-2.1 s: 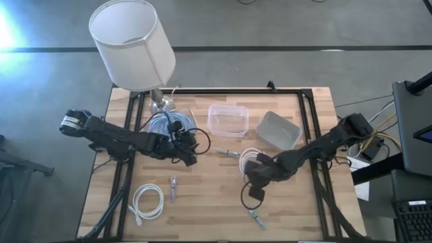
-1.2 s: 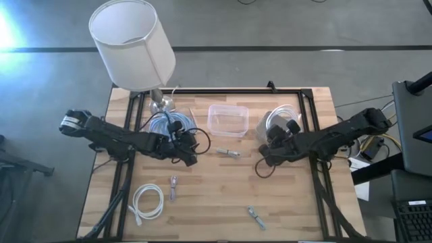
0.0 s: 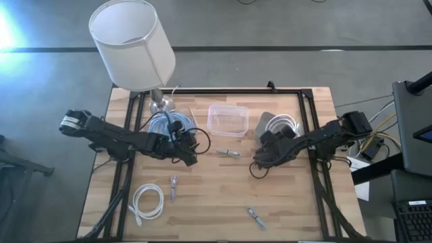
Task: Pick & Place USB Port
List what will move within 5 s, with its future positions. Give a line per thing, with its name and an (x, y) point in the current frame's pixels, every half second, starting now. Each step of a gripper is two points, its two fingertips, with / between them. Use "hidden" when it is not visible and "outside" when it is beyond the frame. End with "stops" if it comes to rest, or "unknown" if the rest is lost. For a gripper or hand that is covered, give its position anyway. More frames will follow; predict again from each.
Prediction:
white coiled cable: (147, 202) (147, 202) (147, 202) (147, 202) (147, 206) (147, 207) (147, 209) (158, 202) (171, 194) (185, 186) (206, 175)
lilac bundled USB cable: (173, 188) (173, 188) (173, 188) (173, 188) (173, 188) (173, 188) (173, 188) hidden hidden hidden (184, 180)
robot's left gripper: (195, 134)/(199, 142) (196, 136)/(199, 144) (188, 163)/(188, 170) (150, 181)/(152, 188) (151, 185)/(153, 191) (149, 186)/(151, 192) (151, 189)/(153, 195) (150, 186)/(152, 192) (159, 188)/(159, 189) (179, 169)/(179, 169) (200, 157)/(200, 157)
robot's right gripper: (268, 138)/(272, 135) (262, 137)/(267, 132) (257, 136)/(262, 131) (258, 137)/(263, 131) (258, 137)/(263, 131) (257, 137)/(262, 131) (257, 137)/(262, 131) (257, 137)/(261, 131) (253, 137)/(258, 132) (242, 146)/(245, 139) (234, 156)/(236, 148)

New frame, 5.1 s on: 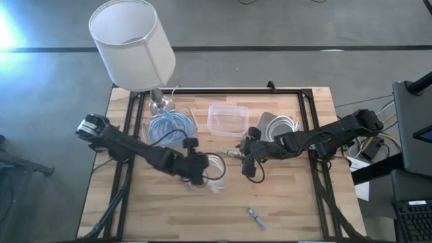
white coiled cable: (210, 173) (223, 164) (224, 163) (227, 158) (229, 156) (230, 155) (231, 155) (240, 149) (254, 139) (268, 129) (276, 125)
robot's left gripper: (207, 157)/(207, 158) (217, 148)/(217, 149) (217, 147)/(217, 148) (218, 143)/(218, 144) (222, 148)/(223, 148) (226, 153)/(226, 154) (225, 150)/(225, 151) (224, 143)/(225, 148) (222, 142)/(224, 151) stops
robot's right gripper: (234, 156)/(236, 148) (234, 160)/(236, 152) (234, 161)/(236, 152) (234, 160)/(236, 151) (238, 153)/(241, 145) (238, 151)/(241, 144) (240, 149)/(240, 149) (242, 150)/(242, 150) (258, 142)/(258, 142) (282, 127)/(282, 127) (287, 120)/(287, 120)

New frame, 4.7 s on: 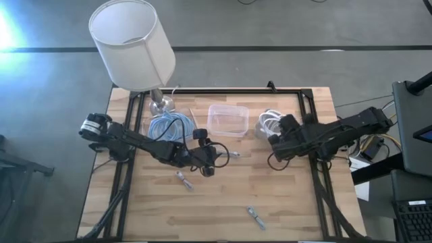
silver bundled USB cable: (228, 153) (228, 153) (228, 153) (228, 153) (228, 153) (228, 153) (228, 153) (227, 149) (223, 132) (225, 122) (223, 125)
robot's left gripper: (219, 142)/(221, 151) (219, 142)/(221, 151) (219, 142)/(221, 151) (218, 143)/(220, 152) (221, 152)/(222, 161) (225, 147)/(226, 155) (223, 149)/(224, 156) (225, 152)/(225, 153) (225, 129)/(225, 130) (221, 122)/(221, 122) (219, 121)/(221, 123)
robot's right gripper: (284, 124)/(284, 124) (287, 125)/(287, 125) (284, 129)/(288, 127) (275, 129)/(281, 125) (257, 137)/(262, 131) (256, 139)/(261, 133) stops

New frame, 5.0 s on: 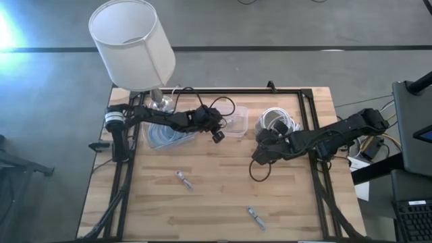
lilac bundled USB cable: (184, 180) (184, 180) (184, 180) (184, 180) (184, 181) (186, 180) (190, 179) (201, 168) (217, 151) (224, 140) (231, 128)
robot's left gripper: (219, 121)/(221, 123) (225, 120)/(227, 125) (206, 150)/(206, 155) (186, 174)/(185, 180) (185, 178)/(183, 183) (192, 176)/(190, 181) (193, 173)/(191, 178) (198, 174)/(197, 174) (223, 147)/(223, 149) (227, 118)/(228, 119) (233, 124)/(234, 125)

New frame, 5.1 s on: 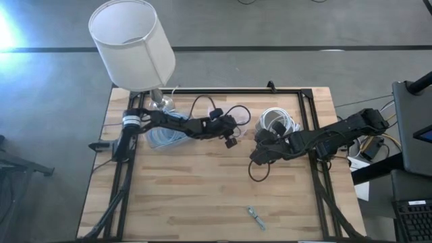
blue-gray bundled USB cable: (257, 218) (257, 218) (257, 218) hidden hidden hidden hidden hidden hidden (232, 137) hidden
robot's left gripper: (233, 124)/(233, 126) (230, 122)/(232, 125) (231, 120)/(233, 124) (224, 130)/(226, 134) (218, 134)/(220, 138) (219, 133)/(221, 137) (220, 133)/(222, 137) (220, 133)/(222, 137) (221, 137)/(222, 141) (219, 136)/(220, 140) (214, 134)/(215, 138)
robot's right gripper: (255, 139)/(257, 137) (255, 139)/(257, 137) (255, 140)/(257, 137) (252, 155)/(254, 150) (253, 187)/(256, 181) (251, 216)/(253, 209) (251, 215)/(253, 208) (253, 212)/(253, 209) (249, 189)/(249, 188) (240, 140)/(240, 139) (231, 123)/(231, 123)

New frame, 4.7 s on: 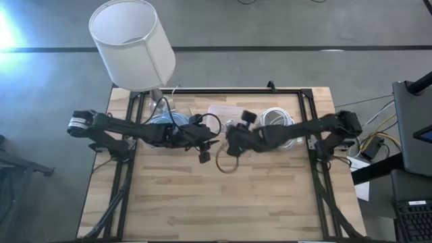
blue-gray bundled USB cable: (232, 137) hidden hidden (232, 128) stops
robot's left gripper: (217, 134)/(218, 138) (212, 132)/(213, 137) (211, 130)/(213, 135) (211, 129)/(212, 133) (199, 124)/(201, 128) (180, 123)/(182, 128) (173, 124)/(174, 128) (171, 128)/(172, 133) (167, 130)/(168, 135) (169, 133)/(170, 137) (171, 135)/(172, 139)
robot's right gripper: (232, 128)/(232, 128) (232, 120)/(232, 120) (231, 123)/(232, 121) (232, 126)/(233, 121) (242, 134)/(243, 129) (257, 139)/(257, 134) (268, 140)/(268, 136) (273, 144)/(273, 140) (274, 146)/(274, 142) (274, 149)/(274, 146) (274, 151)/(273, 147)

